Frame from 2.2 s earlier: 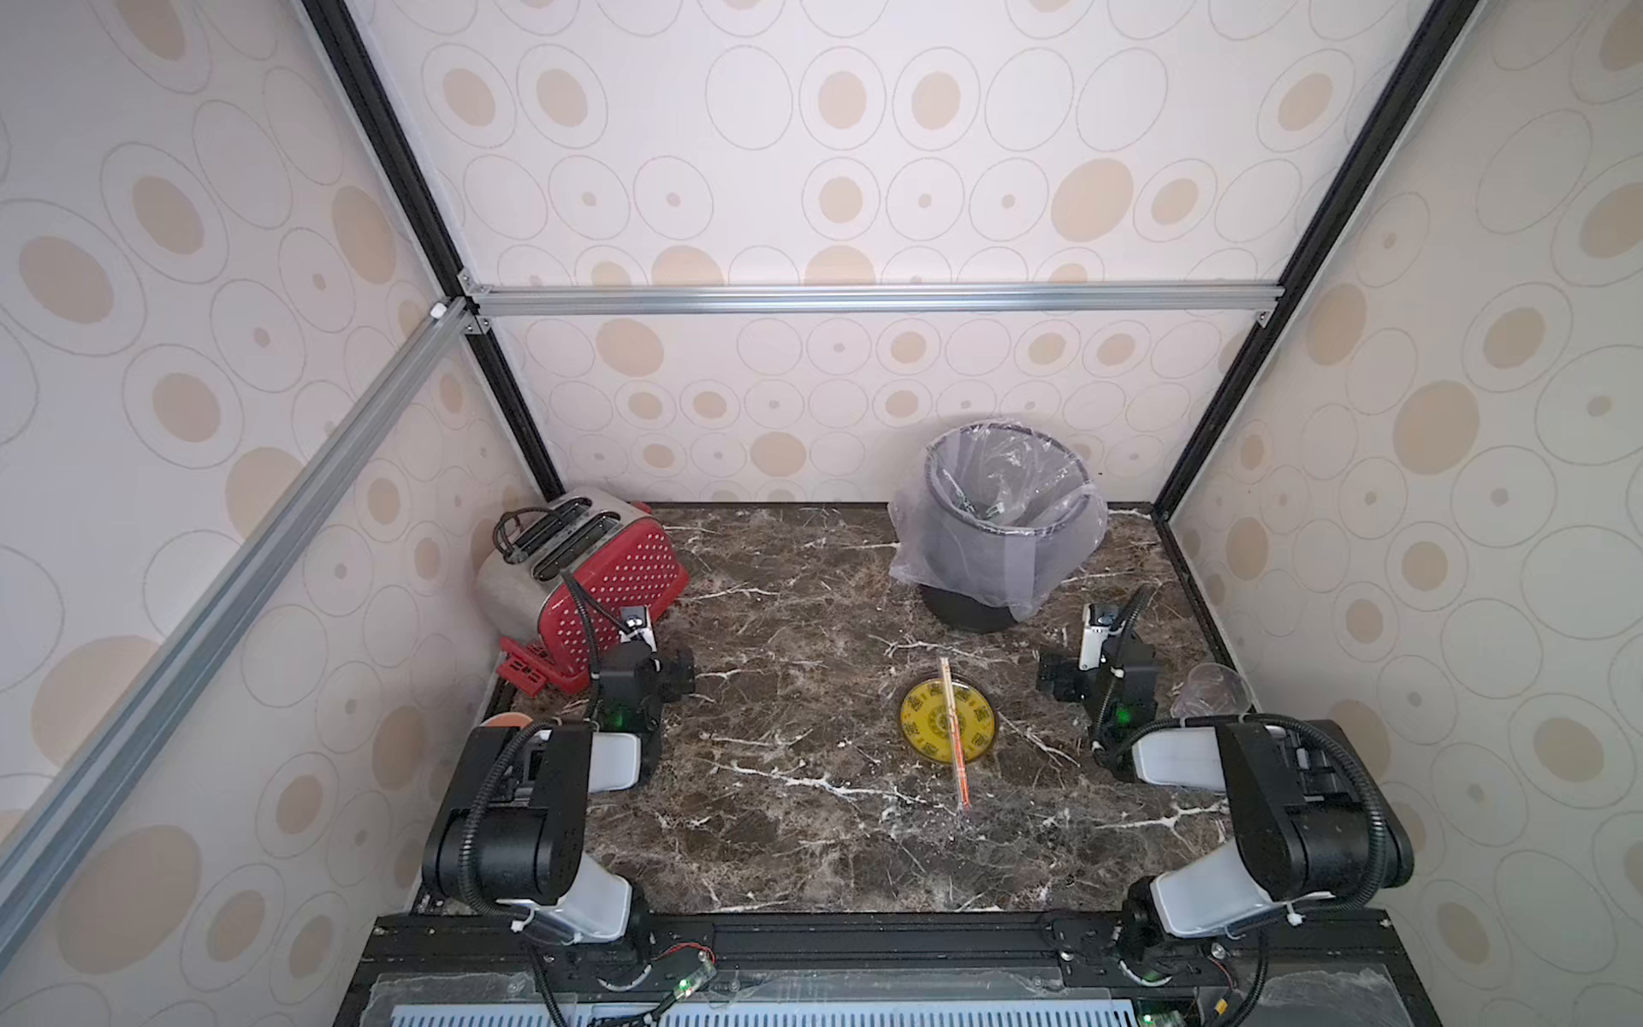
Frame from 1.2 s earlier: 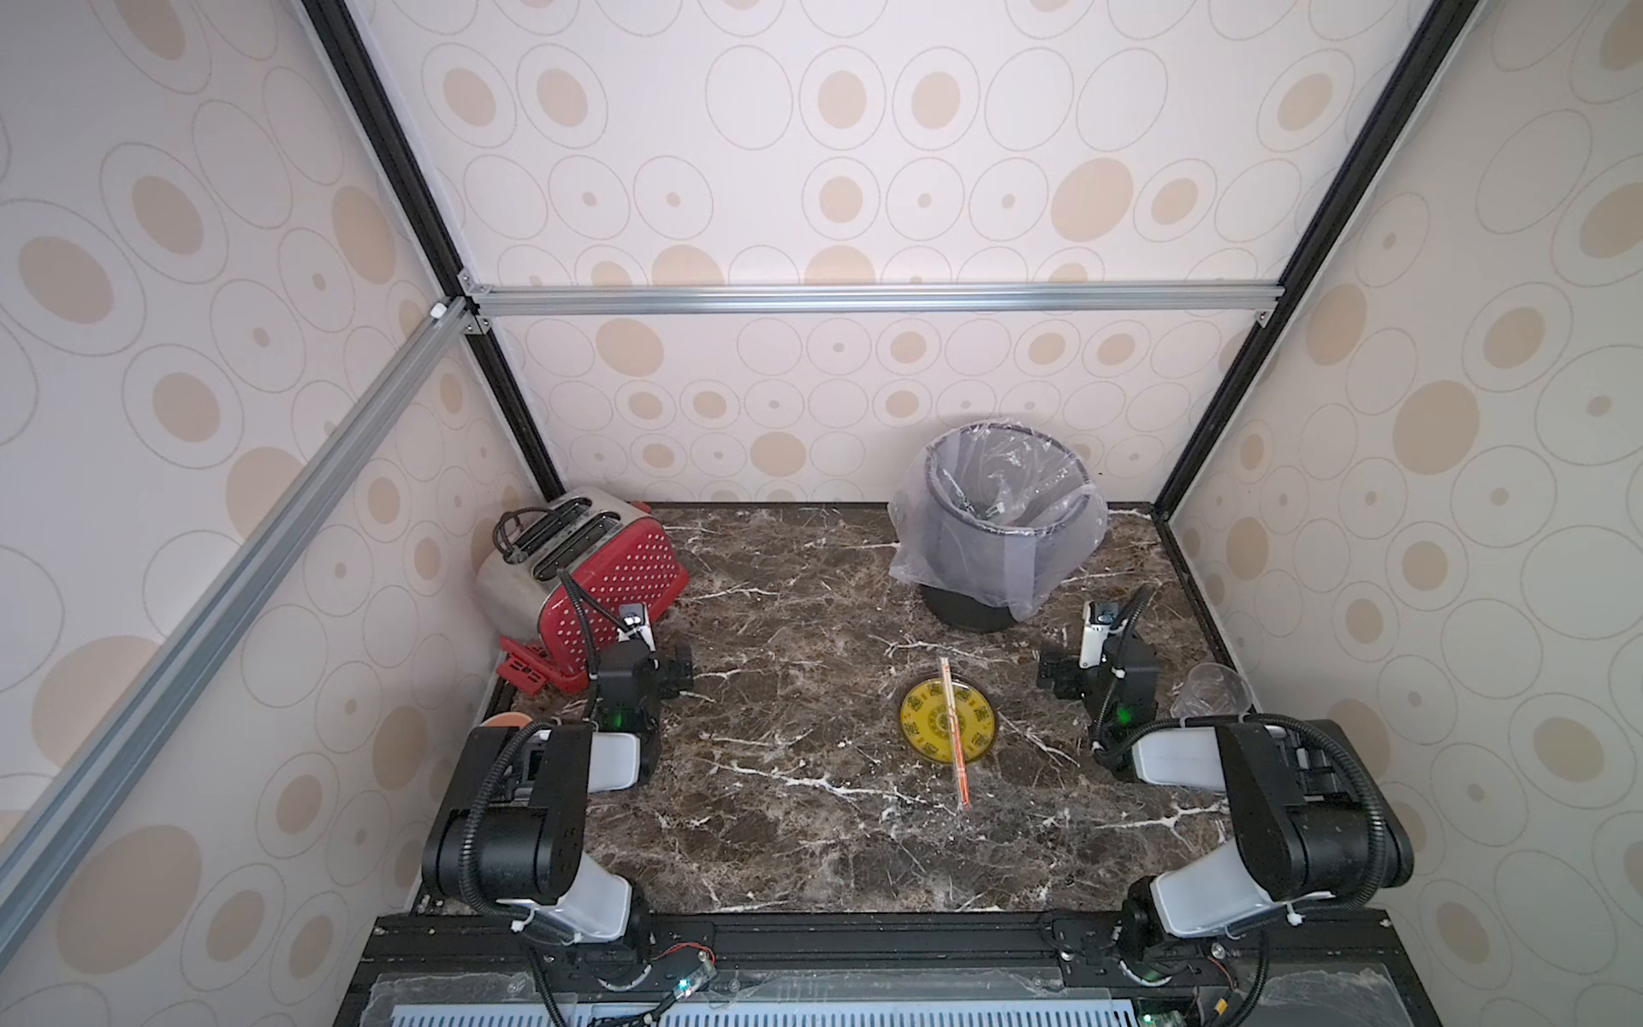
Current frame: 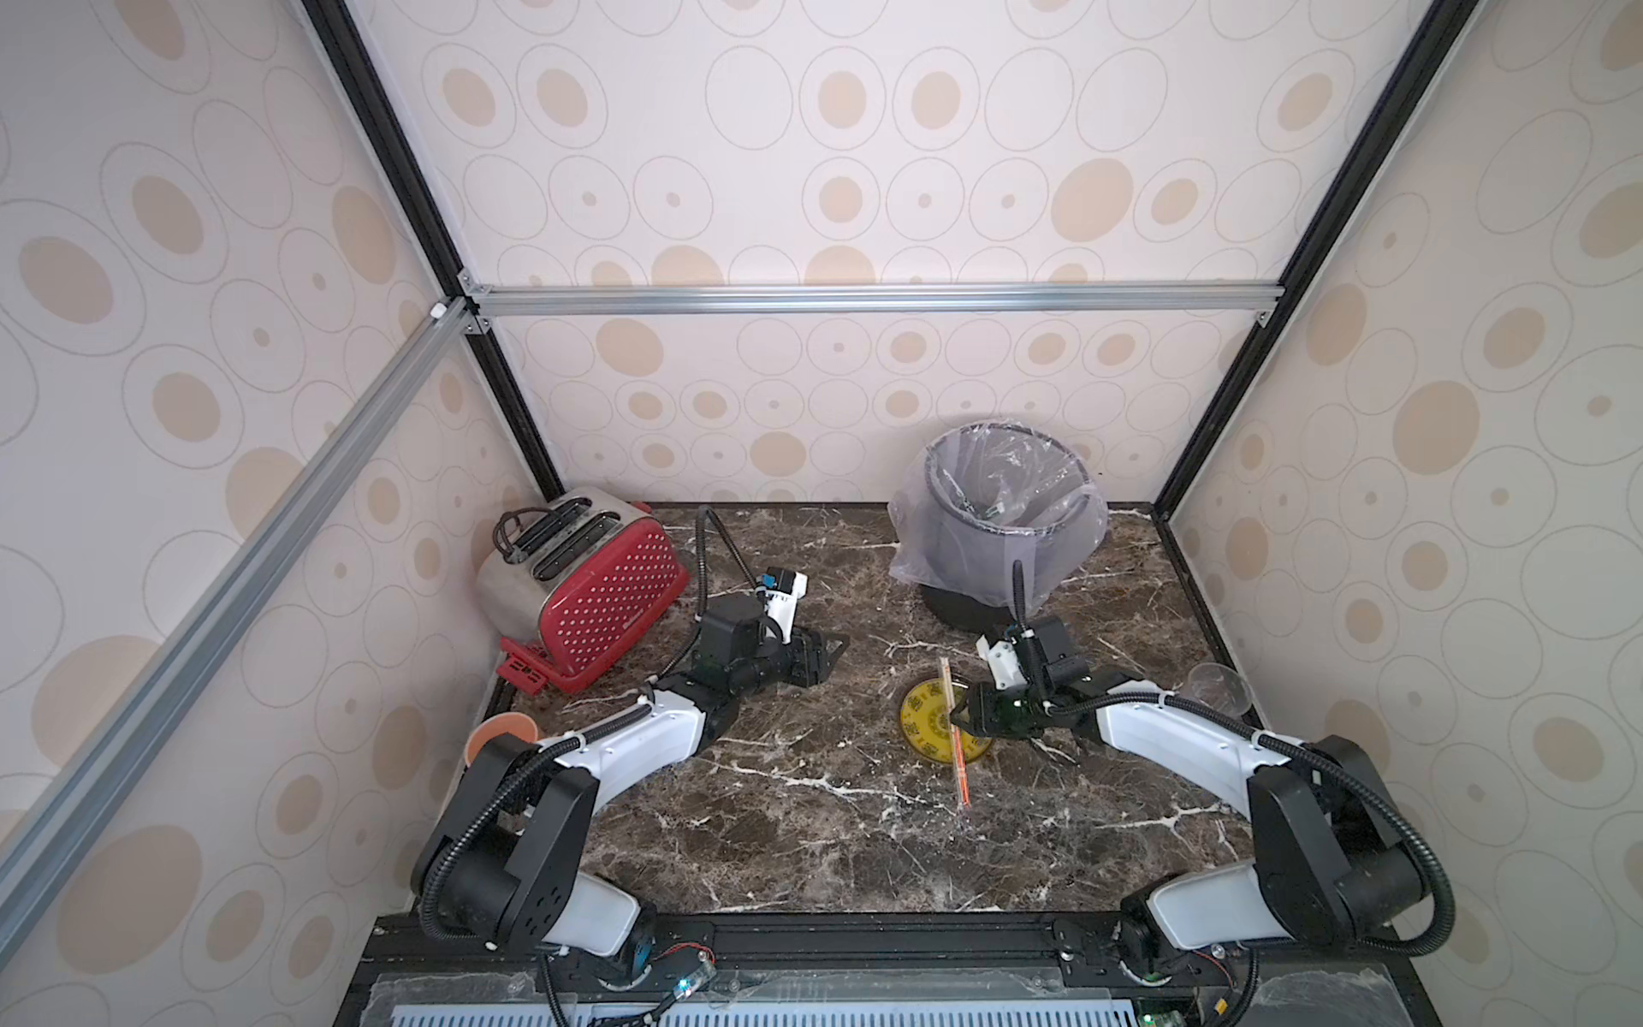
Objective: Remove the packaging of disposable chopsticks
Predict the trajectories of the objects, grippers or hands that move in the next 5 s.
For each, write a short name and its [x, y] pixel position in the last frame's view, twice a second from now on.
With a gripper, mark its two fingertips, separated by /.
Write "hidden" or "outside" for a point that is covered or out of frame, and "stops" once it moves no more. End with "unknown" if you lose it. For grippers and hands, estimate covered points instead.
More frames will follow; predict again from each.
pair of wooden chopsticks: [955, 734] [955, 731] [944, 690] [929, 631] [924, 598] [922, 597] [923, 582] [924, 567] stops
clear and red chopstick wrapper: [955, 737] [955, 733] [944, 691] [929, 631] [924, 598] [922, 597] [923, 582] [924, 567] stops
left gripper: [845, 639]/[837, 665] [850, 636]/[839, 659] [862, 596]/[853, 621] [889, 534]/[882, 559] [916, 498]/[912, 515] [917, 498]/[914, 506] [918, 493]/[914, 506] [919, 488]/[914, 506] [925, 475]/[921, 488] stops
right gripper: [955, 703]/[950, 724] [950, 716]/[946, 731] [940, 690]/[939, 698] [924, 638]/[924, 646] [914, 606]/[914, 614] [914, 605]/[914, 613] [915, 592]/[915, 600] [916, 579]/[916, 587] stops

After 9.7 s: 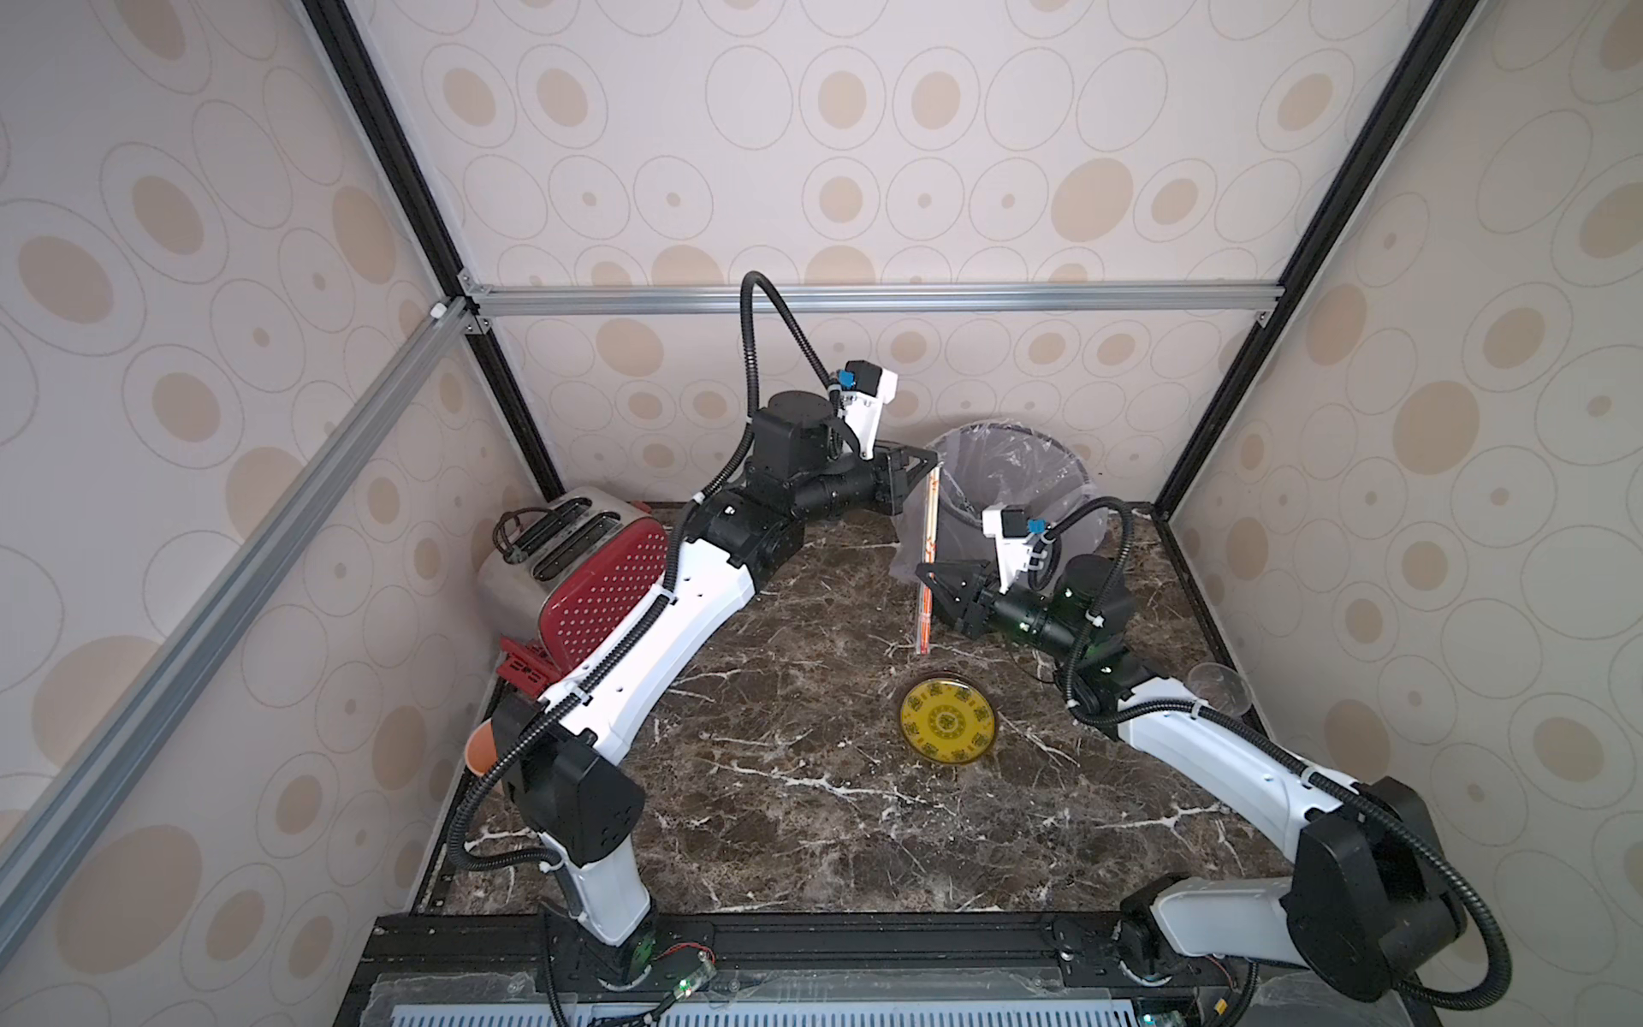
pair of wooden chopsticks: [929, 555] [934, 539] [937, 529] [936, 530] [934, 534] [934, 534] [934, 534] [934, 532] stops
clear and red chopstick wrapper: [929, 555] [934, 539] [937, 529] [936, 530] [934, 534] [934, 534] [934, 534] [934, 532] stops
right gripper: [916, 567]/[916, 575] [922, 549]/[922, 557] [924, 539]/[924, 547] stops

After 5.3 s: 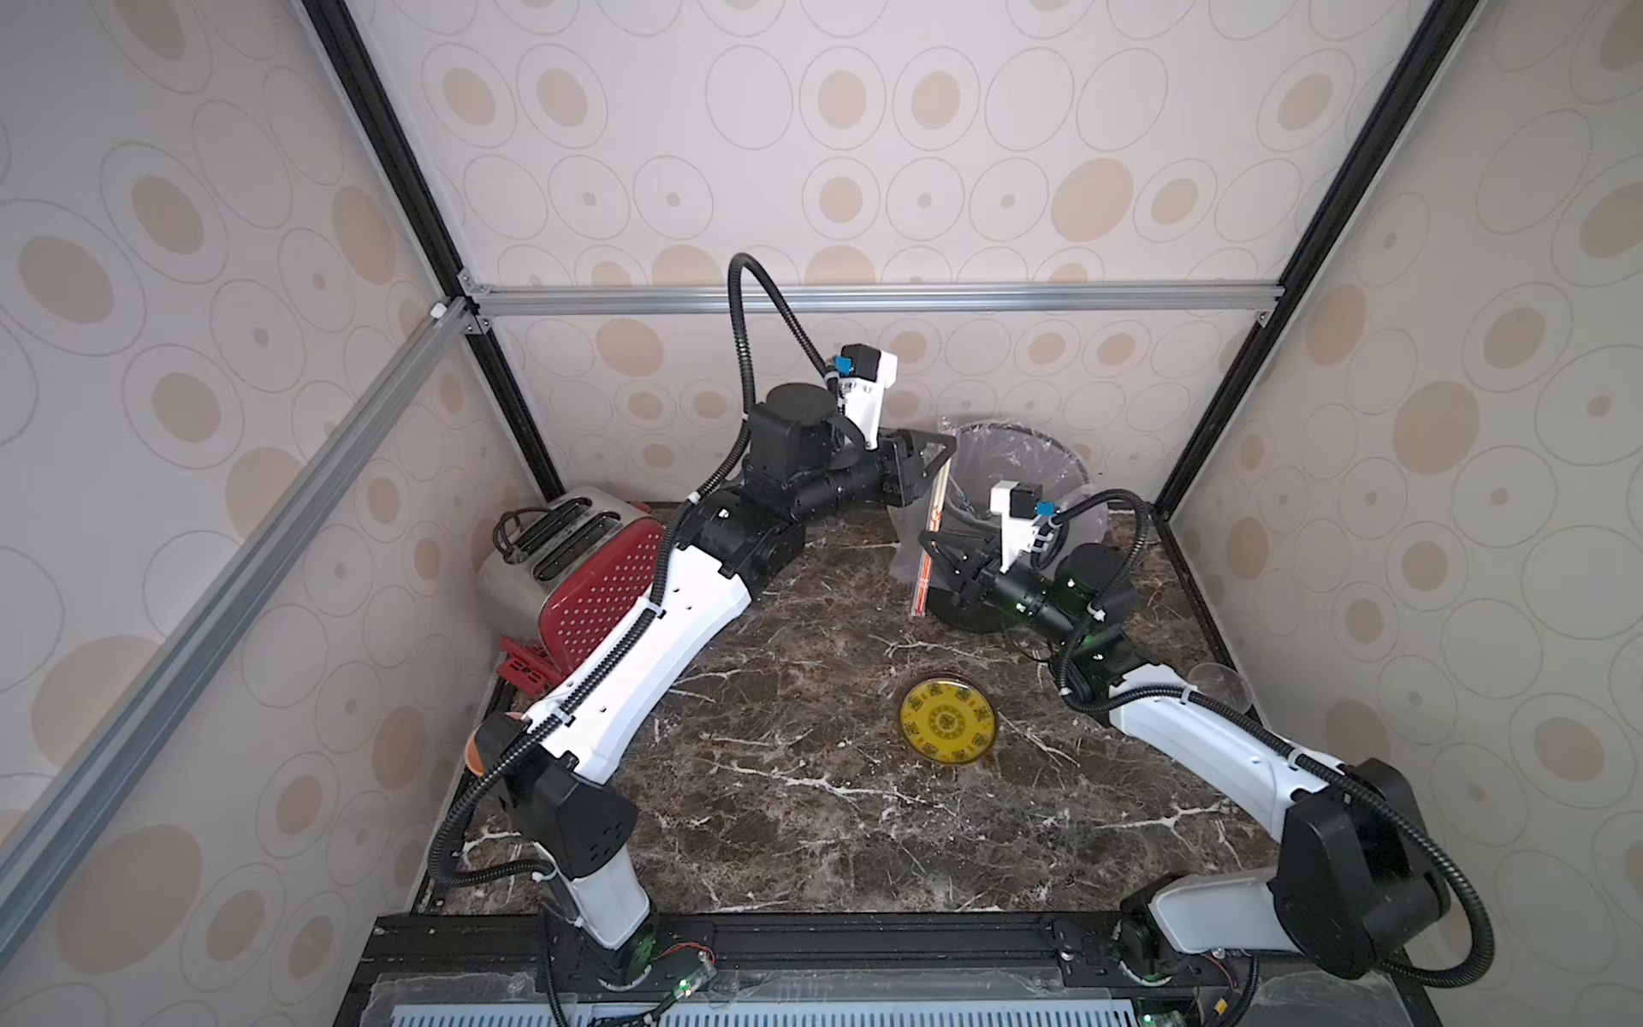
pair of wooden chopsticks: [934, 521] [932, 521] [932, 521] [932, 521] [932, 521] [935, 513] [940, 499] [940, 495] [940, 493] stops
clear and red chopstick wrapper: [934, 521] [932, 521] [932, 521] [932, 521] [932, 521] [935, 513] [940, 499] [940, 495] [940, 493] stops
left gripper: [958, 439]/[952, 449] [960, 431]/[958, 439] [958, 430]/[956, 437] [953, 427]/[951, 434] [946, 424]/[944, 432] [944, 444]/[939, 459] [933, 486]/[925, 506] [914, 515]/[906, 536] [908, 545]/[899, 566] [921, 546]/[911, 567] [939, 545]/[930, 560]
right gripper: [922, 531]/[922, 539] [919, 534]/[919, 542] [919, 534]/[919, 542] [919, 534]/[919, 542] [919, 534]/[919, 542] [921, 526]/[921, 533] [924, 512]/[924, 519] [924, 508]/[924, 515] stops

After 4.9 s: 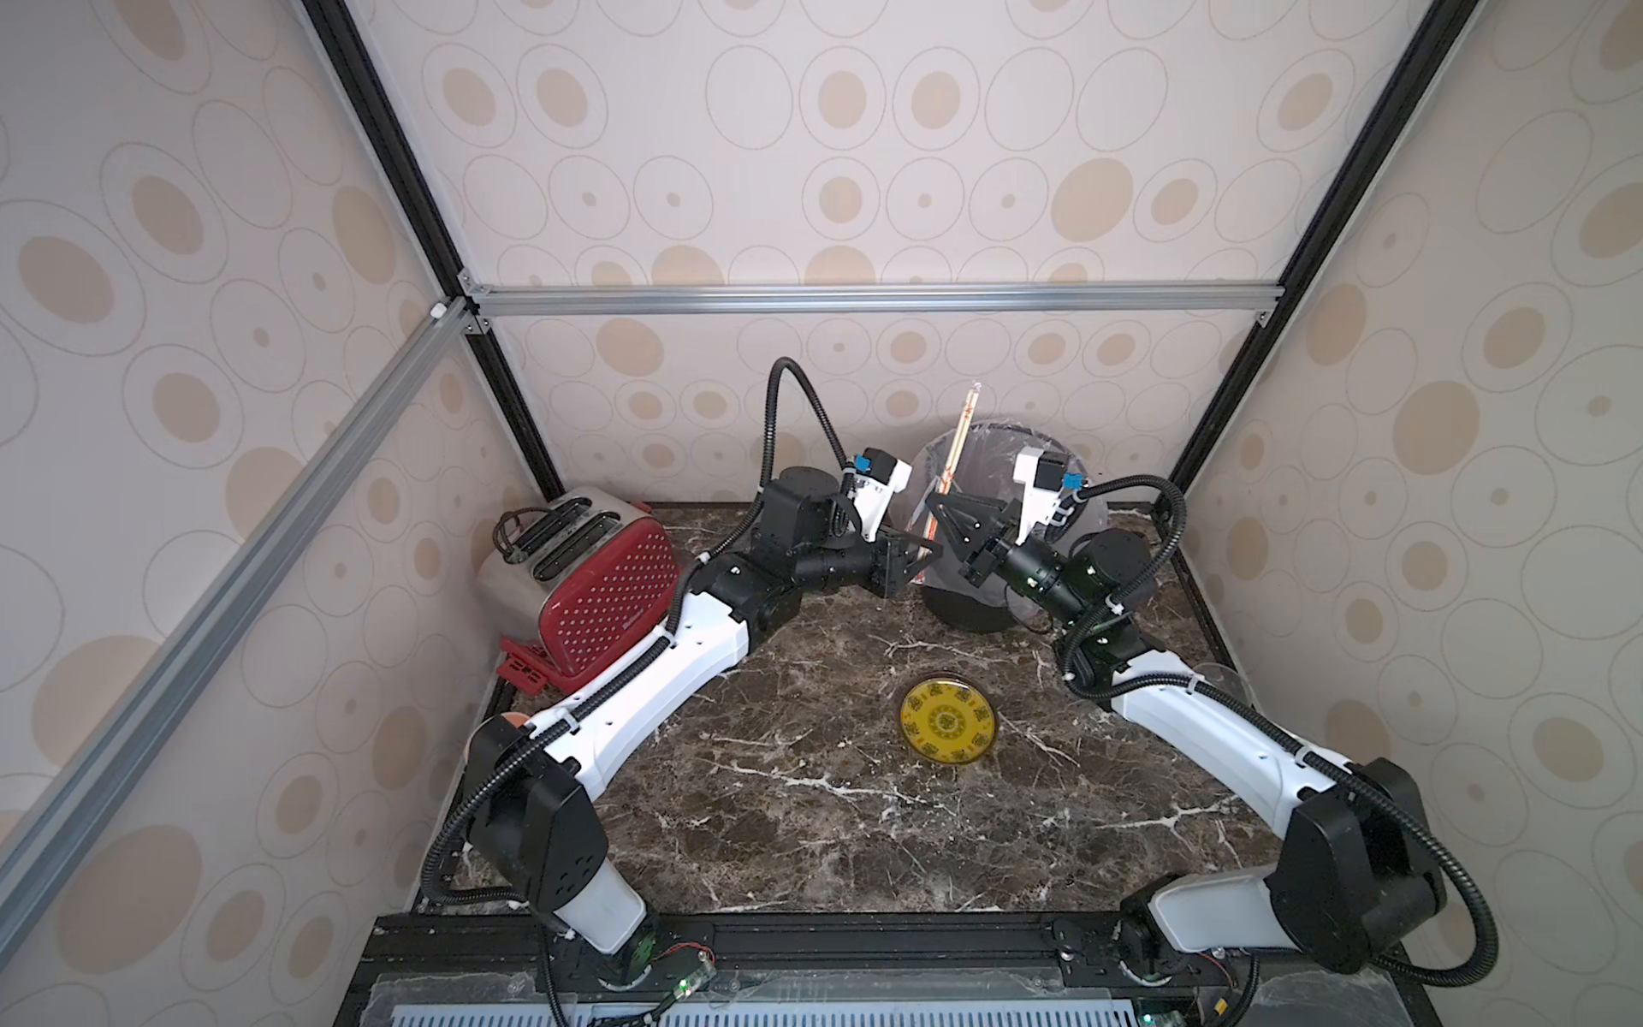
pair of wooden chopsticks: [947, 480] [929, 483] [924, 483] [919, 483] [914, 478] [914, 467] [928, 469] [916, 490] [906, 504] [905, 502] [898, 487]
clear and red chopstick wrapper: [947, 480] [929, 483] [924, 483] [919, 499] [913, 529] [912, 542] [915, 542] [906, 559] [899, 571] stops
left gripper: [940, 544]/[929, 562] [937, 547]/[932, 555] [934, 547]/[929, 555] [927, 547]/[922, 555] [924, 543]/[919, 551] [922, 533]/[919, 541] [926, 540]/[921, 547] [915, 490]/[906, 508] [922, 454]/[915, 472] [926, 465]/[921, 476] [920, 451]/[916, 459]
right gripper: [929, 496]/[927, 503] [927, 498]/[922, 508] [940, 424]/[932, 442] [924, 442]/[921, 454] [920, 474]/[917, 488] [921, 505]/[919, 520] [916, 507]/[913, 522] [900, 525]/[899, 535] [889, 539]/[889, 547] [890, 541]/[890, 549] [888, 554]/[888, 561]

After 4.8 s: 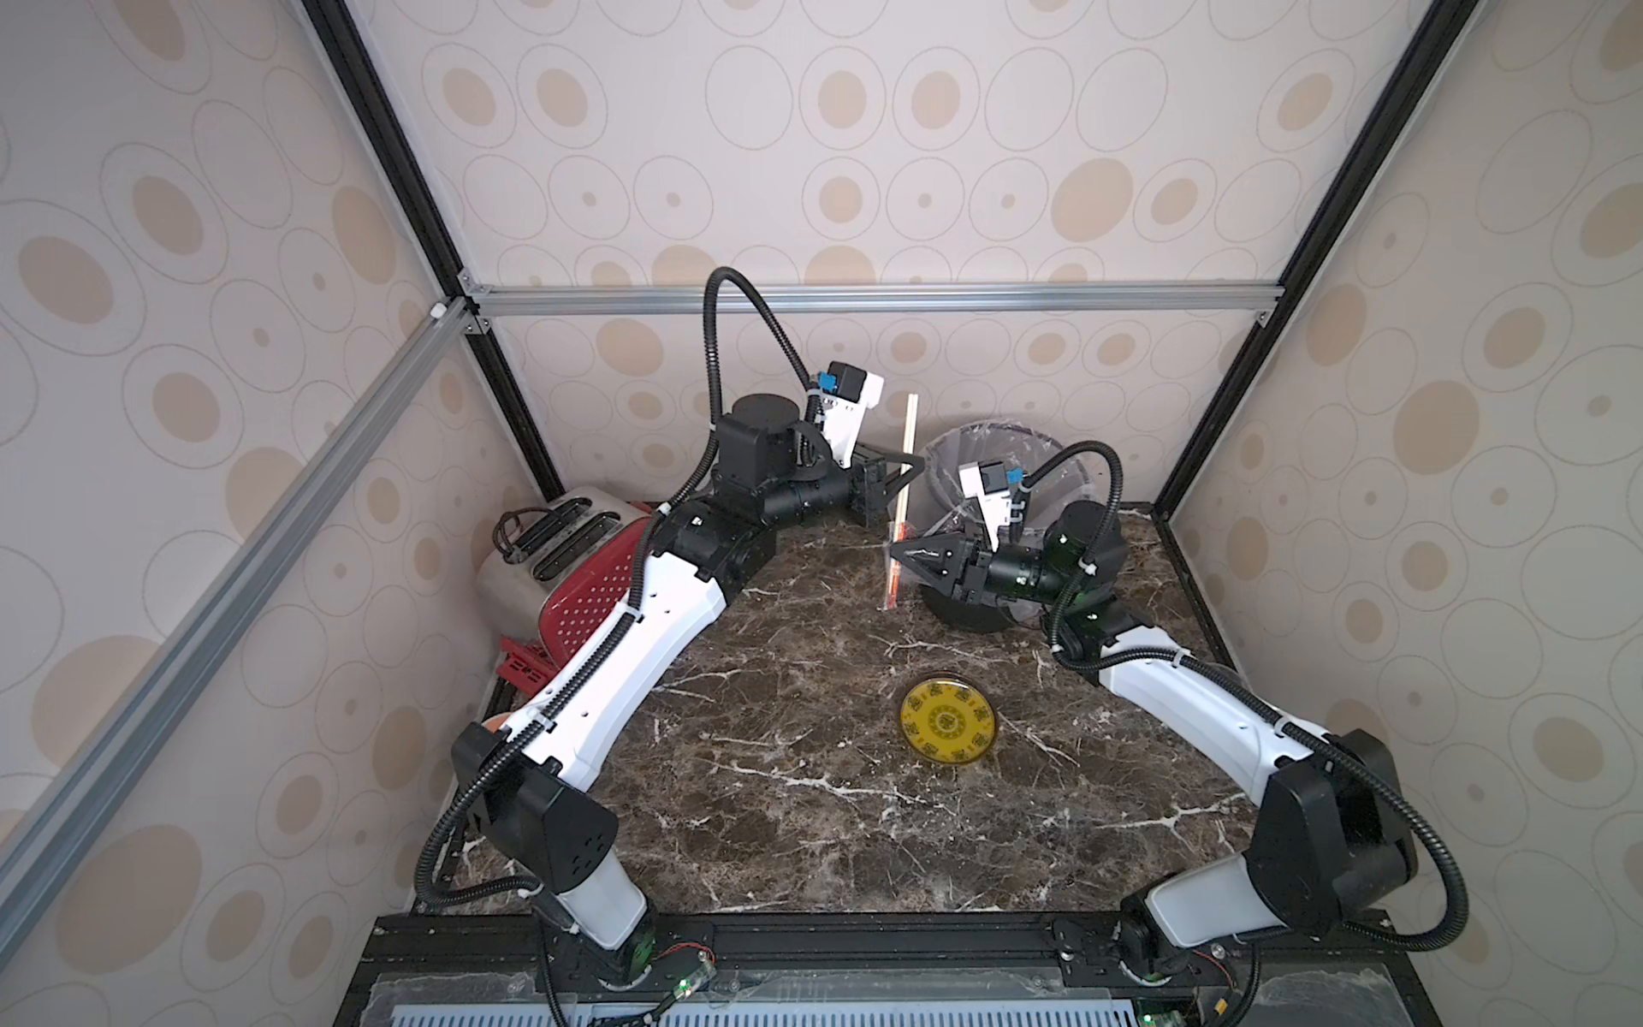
pair of wooden chopsticks: [901, 496] [891, 470] [839, 447] [838, 522] [875, 561] [887, 571] [912, 590] [954, 658] [952, 688] [947, 711] [950, 711]
clear and red chopstick wrapper: [893, 567] [886, 575] [917, 600] [973, 505] [992, 486] [994, 498] hidden hidden hidden hidden hidden
left gripper: [924, 460]/[919, 467] [911, 434]/[909, 442] [857, 411]/[854, 421] [854, 488]/[852, 497] [893, 527]/[890, 535] [905, 540]/[902, 548] [924, 555]/[921, 563] [962, 620]/[960, 627] [963, 657]/[960, 665] [960, 668]/[950, 686] [952, 673]/[940, 693]
right gripper: [888, 544]/[888, 552] [888, 573]/[888, 580] [913, 575]/[913, 583] [977, 493]/[977, 503] [995, 469]/[997, 481] [1009, 459]/[1015, 480] [1040, 477]/[1046, 502] [1098, 592]/[1099, 617] [1088, 660]/[1088, 686] stops

